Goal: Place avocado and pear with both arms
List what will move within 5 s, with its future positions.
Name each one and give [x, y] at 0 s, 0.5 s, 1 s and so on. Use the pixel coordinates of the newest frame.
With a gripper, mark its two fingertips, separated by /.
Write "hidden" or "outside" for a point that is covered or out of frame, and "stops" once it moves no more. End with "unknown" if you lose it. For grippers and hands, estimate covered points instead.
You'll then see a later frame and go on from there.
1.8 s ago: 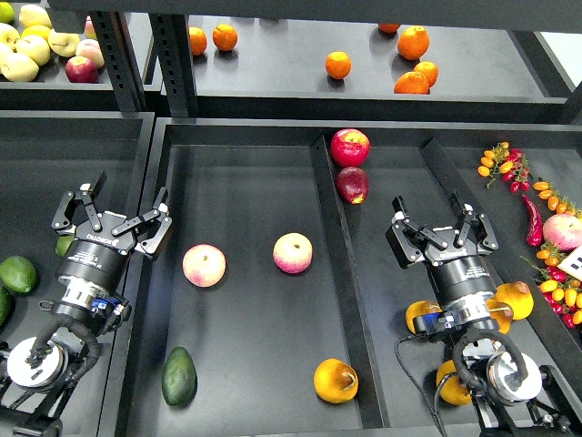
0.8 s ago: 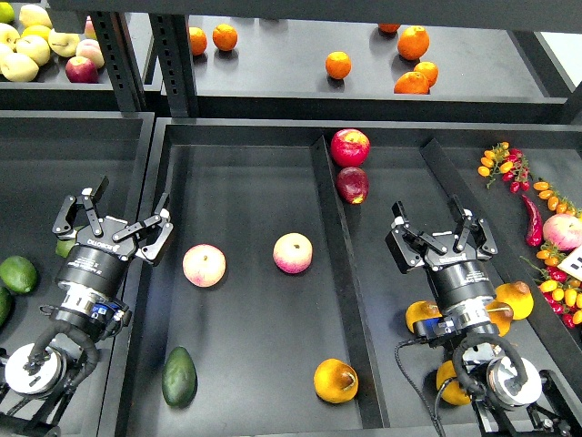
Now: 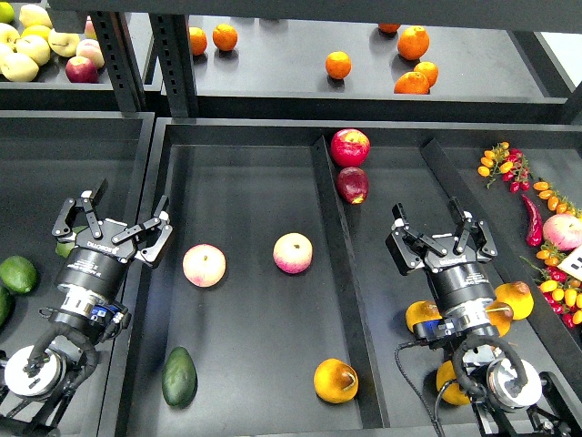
robot's left gripper: [119, 183]/[174, 202] [120, 185]/[175, 204] [134, 187]/[188, 209] [171, 192]/[221, 223] [192, 181]/[232, 227] [223, 214]/[224, 273] [258, 271]/[229, 318] [233, 322]/[186, 348] [252, 363]/[200, 372] [228, 360]/[176, 364] [217, 354]/[166, 354]
robot's right gripper: [447, 209]/[398, 211] [447, 211]/[398, 213] [447, 211]/[398, 214] [447, 211]/[399, 214] [447, 211]/[399, 214] [447, 211]/[398, 214] [448, 210]/[399, 213] [449, 210]/[400, 213] [456, 208]/[407, 210] [463, 205]/[413, 206] [482, 195]/[431, 195]

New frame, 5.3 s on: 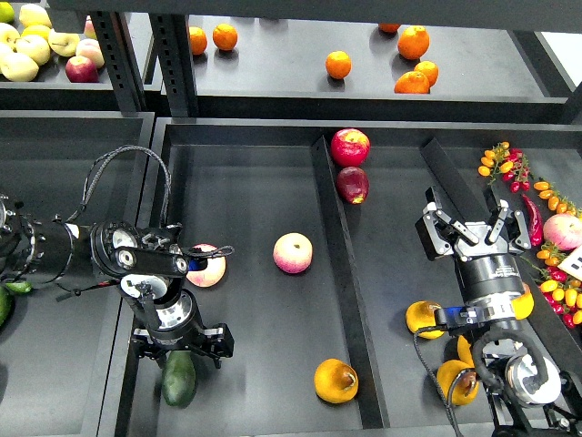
dark green avocado: [179, 377] [179, 377] [179, 377] [179, 377] [179, 377] [179, 377] [184, 378] [191, 372] [198, 362] [168, 299] [71, 265]
robot's left gripper: [206, 362]/[155, 361] [193, 369]/[141, 367] [191, 371]/[140, 370] [188, 370]/[139, 369] [188, 369]/[139, 369] [186, 369]/[144, 370] [186, 368]/[156, 369] [186, 366]/[171, 367] [198, 345]/[186, 347] [171, 296]/[158, 299] [72, 259]/[58, 262]

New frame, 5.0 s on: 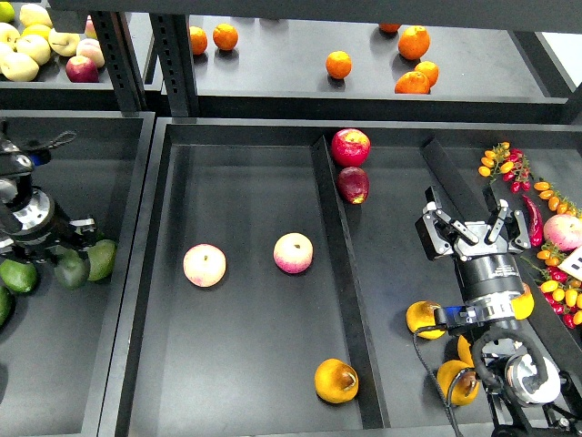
dark green avocado: [70, 265] [63, 272] [29, 307] [38, 312] [49, 320] stops
robot's left gripper: [72, 259]/[58, 262] [27, 278]/[11, 283] [19, 299]/[3, 305] [29, 305]/[12, 312] [43, 314]/[22, 322] [53, 303]/[11, 318] [54, 260]/[3, 285] [30, 193]/[5, 239] [56, 182]/[66, 234] [86, 207]/[123, 245] [85, 228]/[132, 252]
robot's right gripper: [483, 194]/[432, 194] [486, 147]/[433, 147] [477, 121]/[423, 122] [466, 123]/[413, 125] [460, 125]/[407, 128] [458, 126]/[405, 129] [436, 134]/[384, 140] [411, 151]/[360, 161] [415, 157]/[364, 172] [391, 206]/[353, 245] [377, 250]/[357, 301]

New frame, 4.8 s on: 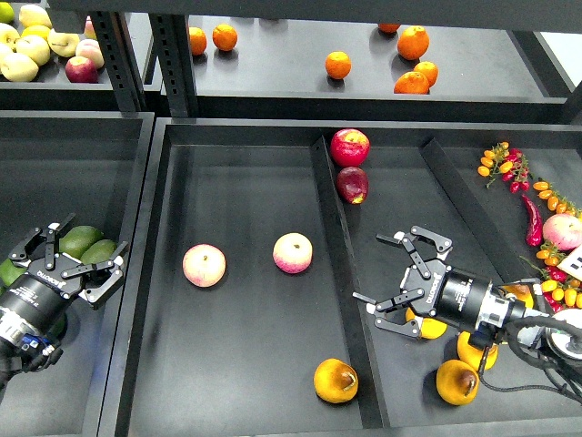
yellow pear: [336, 381] [336, 381] [336, 381] [336, 381] [336, 381] [336, 381] [336, 381] [334, 378] [331, 376] [326, 371] [324, 350]
robot's left gripper: [93, 221]/[137, 251] [87, 240]/[135, 259] [98, 236]/[146, 254] [99, 237]/[148, 256] [99, 239]/[148, 257] [104, 241]/[153, 260] [107, 241]/[155, 260] stops
robot's right gripper: [384, 238]/[359, 287] [370, 278]/[363, 334] [379, 316]/[389, 371] [365, 342]/[377, 396] [359, 341]/[370, 393] [349, 340]/[359, 392] [340, 342]/[350, 393] [339, 347]/[347, 391] [330, 356]/[335, 385] [327, 359]/[331, 382] [315, 329]/[317, 351]

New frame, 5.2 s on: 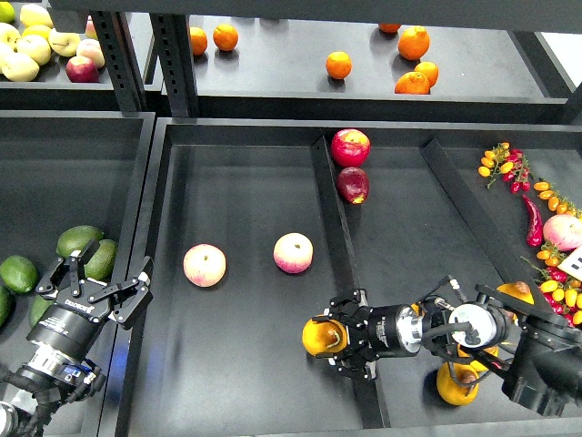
yellow pear: [324, 337] [392, 344] [409, 363] [408, 369] stops
robot's left gripper: [111, 245]/[159, 264] [114, 246]/[161, 266] [115, 247]/[162, 267] [114, 248]/[162, 268] [113, 251]/[161, 271] [113, 252]/[161, 272] [113, 253]/[161, 272] [100, 244]/[149, 263] [78, 220]/[130, 237] [84, 201]/[137, 221] [120, 206]/[170, 230]
robot's right gripper: [335, 316]/[336, 338] [407, 330]/[408, 353] [412, 348]/[412, 372] [406, 349]/[407, 379] [406, 345]/[408, 383] [402, 296]/[395, 342] [384, 207]/[356, 246] [393, 169]/[351, 195] [428, 164]/[383, 178] [406, 195]/[361, 217] [391, 206]/[348, 229]

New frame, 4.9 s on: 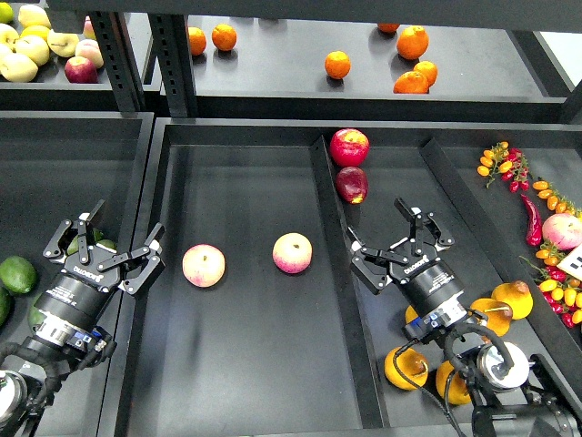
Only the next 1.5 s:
robot's left gripper: [120, 207]/[170, 231] [124, 164]/[177, 191] [110, 157]/[164, 176] [134, 171]/[185, 193]
robot's right gripper: [396, 206]/[352, 228] [378, 177]/[332, 205] [419, 190]/[373, 207] [418, 194]/[372, 211]

